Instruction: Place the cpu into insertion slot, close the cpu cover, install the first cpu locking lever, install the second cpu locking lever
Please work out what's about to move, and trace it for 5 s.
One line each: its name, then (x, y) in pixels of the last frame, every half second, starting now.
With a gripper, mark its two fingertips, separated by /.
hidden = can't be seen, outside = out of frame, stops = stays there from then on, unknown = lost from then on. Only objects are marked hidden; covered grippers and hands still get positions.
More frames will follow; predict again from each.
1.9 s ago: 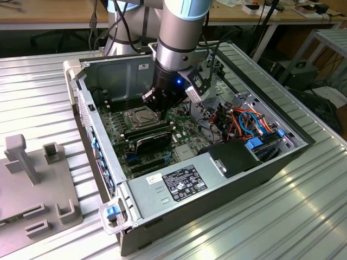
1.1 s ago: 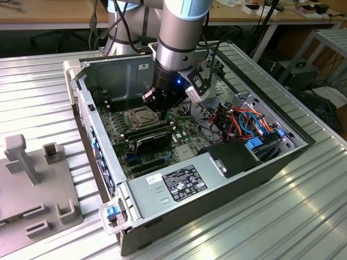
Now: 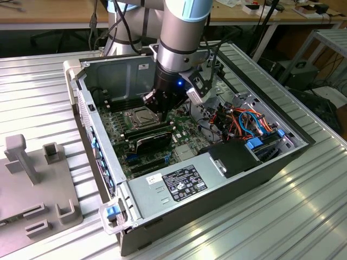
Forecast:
metal cpu locking lever: (158, 115) (158, 115) (157, 115) (157, 115) (155, 116) (154, 117) (152, 117) (152, 118) (152, 118) (151, 118) (149, 120)
gripper: (163, 122)/(162, 122) (162, 122)/(162, 122) (160, 120)/(160, 120) (160, 120)/(159, 120) (158, 120)/(158, 120) (154, 121)/(153, 122) (152, 122)/(152, 122) (152, 122)/(152, 122) (152, 122)/(152, 122) (151, 123)/(151, 123) (147, 124)/(146, 124)

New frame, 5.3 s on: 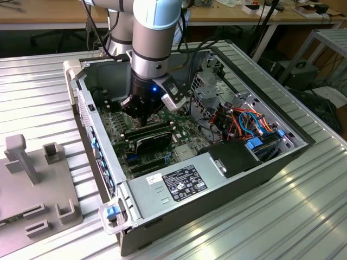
gripper: (144, 126)/(144, 126) (141, 127)/(141, 128) (138, 128)/(138, 128) (137, 129)/(137, 129) stops

